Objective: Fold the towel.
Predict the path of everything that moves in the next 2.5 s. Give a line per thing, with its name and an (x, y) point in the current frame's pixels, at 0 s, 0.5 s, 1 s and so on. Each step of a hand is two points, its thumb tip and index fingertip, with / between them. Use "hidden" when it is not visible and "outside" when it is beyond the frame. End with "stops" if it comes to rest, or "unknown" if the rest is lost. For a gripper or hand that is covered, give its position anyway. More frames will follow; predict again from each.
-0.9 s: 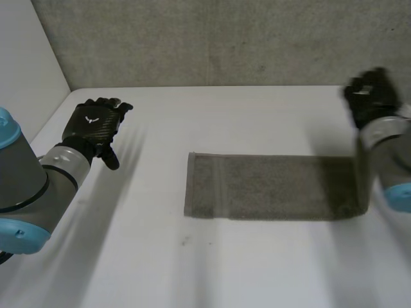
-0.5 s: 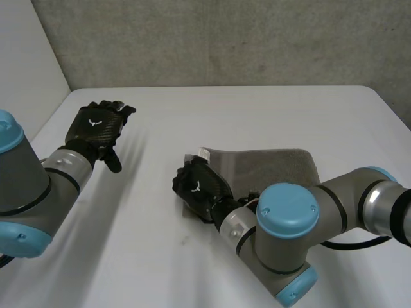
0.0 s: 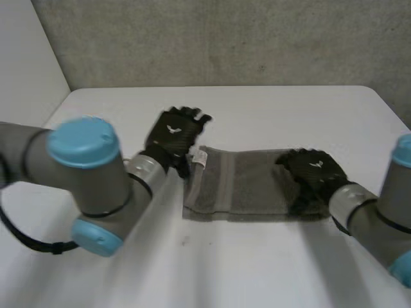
gray towel: (255, 185) (257, 183) (242, 185) (228, 187) stops
left robot hand: (185, 176)/(211, 118) (196, 212)/(216, 160) (195, 180)/(213, 121) (193, 148)/(210, 83) (192, 198)/(204, 144) (150, 150)/(158, 85)
right robot hand: (292, 212)/(276, 162) (319, 189)/(306, 162) (293, 188)/(282, 146) (268, 186)/(258, 129) (255, 206)/(242, 156) (297, 145)/(288, 85)

